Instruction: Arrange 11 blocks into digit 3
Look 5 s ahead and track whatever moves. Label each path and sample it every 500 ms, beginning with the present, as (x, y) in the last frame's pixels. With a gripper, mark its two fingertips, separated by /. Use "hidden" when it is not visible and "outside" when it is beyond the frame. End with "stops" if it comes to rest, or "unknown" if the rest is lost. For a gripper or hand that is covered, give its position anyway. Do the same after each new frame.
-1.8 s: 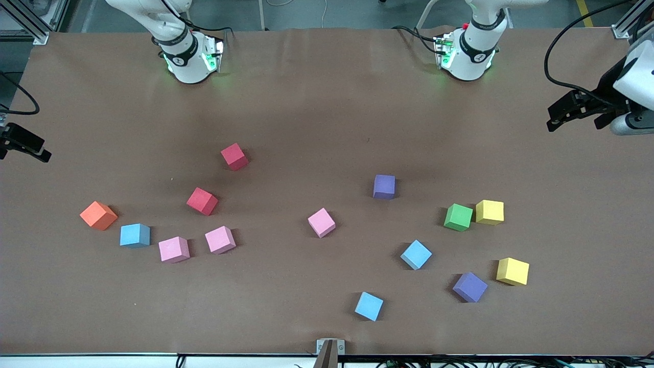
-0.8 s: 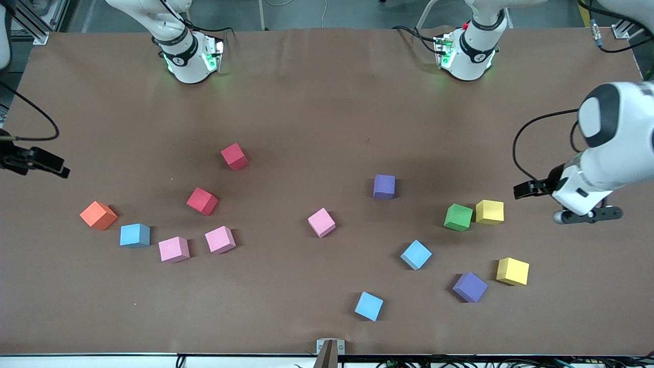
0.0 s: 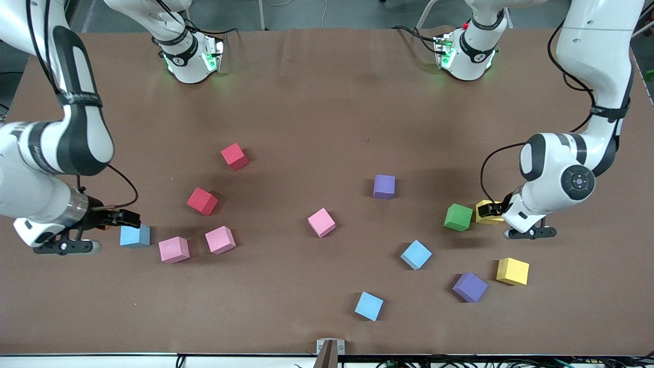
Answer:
yellow block: (489, 212) (489, 212) (491, 215) (464, 204) (400, 172) (345, 135) (326, 120) (321, 125) (317, 122) (317, 122) hidden
robot's left gripper: (483, 215)/(511, 213) (482, 215)/(505, 214) (490, 217)/(496, 217) (478, 208)/(485, 208) (397, 175)/(404, 174) (332, 129)/(339, 128) (317, 121)/(323, 120) (316, 127)/(322, 126) (312, 123)/(319, 122) (301, 130)/(324, 127) (343, 176)/(369, 172)
robot's right gripper: (104, 225)/(137, 224) (133, 238)/(163, 234) (143, 247)/(172, 241) (150, 251)/(178, 245) (154, 255)/(182, 248) (151, 259)/(179, 251) (151, 260)/(180, 252) (147, 263)/(177, 255) (151, 260)/(180, 253) (157, 258)/(185, 250) (157, 257)/(185, 249)

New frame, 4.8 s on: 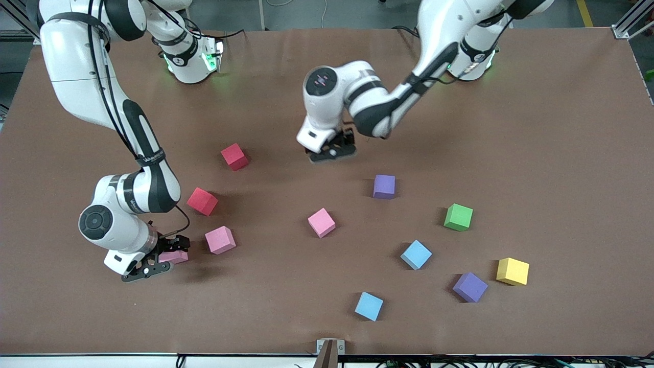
pink block: (173, 252) (175, 252) (163, 245) (166, 228) (196, 202) (255, 172) (256, 154) (269, 141) (281, 133) (291, 128) (293, 126)
purple block: (384, 186) (384, 186) (384, 186) (384, 186) (384, 186) (385, 187) (392, 196) (398, 197) (392, 183) (376, 153) (369, 137)
robot's left gripper: (317, 154)/(341, 149) (365, 186)/(393, 184) (367, 185)/(395, 186) (374, 187)/(400, 188) (385, 192)/(394, 192) (381, 187)/(387, 185) (391, 197)/(397, 192) (402, 201)/(405, 195) (395, 185)/(396, 178) (376, 154)/(377, 147) (373, 143)/(373, 136)
robot's right gripper: (157, 257)/(185, 249) (162, 256)/(185, 249) (154, 246)/(173, 246) (160, 223)/(179, 231) (189, 198)/(202, 214) (255, 161)/(260, 180) (252, 146)/(254, 162) (268, 134)/(268, 149) (280, 126)/(280, 140) (292, 121)/(291, 134) (294, 120)/(293, 133)

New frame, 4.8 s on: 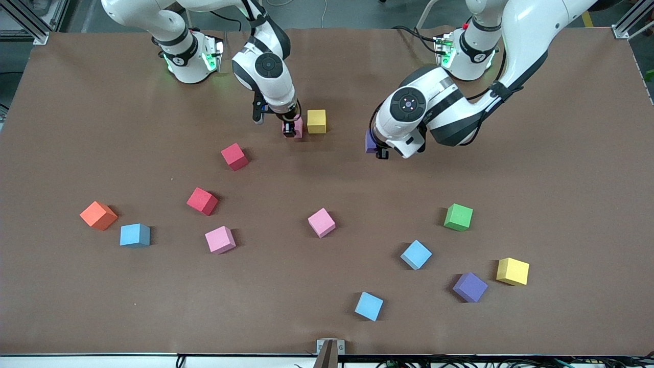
purple block: (375, 142) (357, 128) (348, 119) (347, 123) (340, 122) (337, 122) stops
robot's left gripper: (377, 145)/(378, 138) (359, 130)/(359, 124) (349, 121)/(350, 115) (348, 129)/(349, 123) (341, 126)/(341, 120) (339, 125)/(340, 120) (337, 127)/(338, 121) (334, 124)/(335, 118) (336, 132)/(339, 111) (330, 123)/(335, 100) (339, 144)/(345, 120)
robot's right gripper: (293, 120)/(293, 134) (296, 118)/(295, 131) (298, 117)/(297, 130) (301, 116)/(300, 130) (300, 111)/(298, 132) (299, 110)/(297, 133) (281, 114)/(280, 140) (231, 144)/(239, 171) (210, 154)/(223, 178) (214, 156)/(227, 178) (215, 152)/(228, 173)

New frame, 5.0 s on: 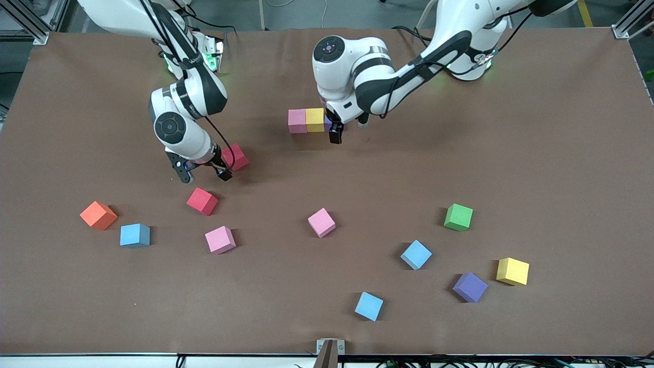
red block: (234, 156) (235, 156) (236, 156) (236, 156) (236, 156) (236, 156) (242, 162) (250, 165) (260, 166) (273, 166) (290, 160)
robot's left gripper: (339, 142)/(344, 118) (357, 176)/(368, 151) (388, 200)/(405, 176) (444, 224)/(466, 204) (479, 223)/(509, 213) (460, 214)/(491, 218) (455, 208)/(484, 216) (447, 209)/(474, 219) (450, 217)/(476, 226) (449, 223)/(473, 231) (448, 223)/(470, 230)
robot's right gripper: (215, 152)/(228, 173) (222, 148)/(234, 169) (225, 148)/(236, 169) (225, 144)/(236, 165) (227, 145)/(238, 164) (229, 149)/(237, 162) (235, 154)/(243, 165) (247, 158)/(258, 168) (256, 160)/(270, 167) (263, 164)/(278, 165) (282, 154)/(297, 153)

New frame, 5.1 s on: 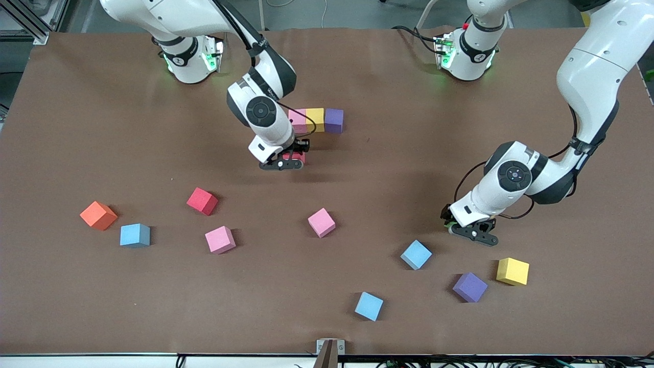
red block: (293, 158) (298, 152) (296, 147) (296, 144) (297, 142) stops
green block: (458, 217) (459, 219) (461, 221) (471, 215) (462, 205) (449, 200) (446, 202) (441, 203) (431, 201) (426, 202) (421, 202)
robot's left gripper: (448, 223)/(470, 230) (451, 226)/(465, 229) (456, 229)/(462, 231) (470, 227)/(476, 227) (472, 215)/(477, 212) (457, 209)/(460, 204) (457, 209)/(458, 203) (454, 211)/(454, 204) (440, 207)/(441, 201) (438, 209)/(439, 203) (433, 209)/(433, 202)
robot's right gripper: (285, 153)/(300, 152) (290, 148)/(305, 147) (286, 145)/(301, 144) (284, 143)/(299, 143) (286, 140)/(301, 140) (287, 139)/(302, 139) (288, 138)/(303, 137) (289, 137)/(304, 137) (289, 137)/(304, 137) (286, 142)/(311, 141) (262, 164)/(289, 167)

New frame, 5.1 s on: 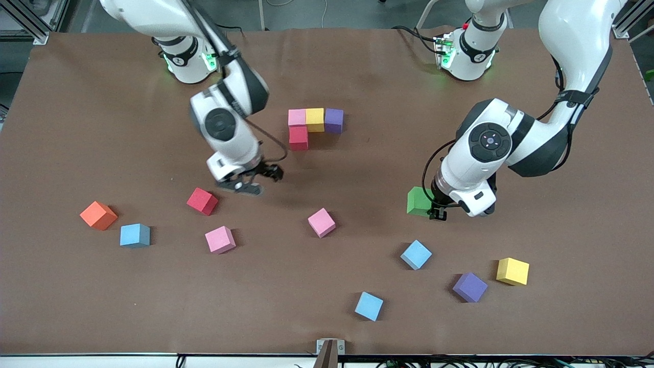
robot's right gripper: (251, 172)/(277, 177) (199, 208)/(224, 219) (169, 225)/(192, 239) (162, 234)/(188, 247) (182, 244)/(198, 265) (192, 240)/(201, 266) (212, 229)/(218, 256) (210, 229)/(216, 256) (213, 228)/(219, 254) (215, 233)/(220, 249) (229, 231)/(236, 244)

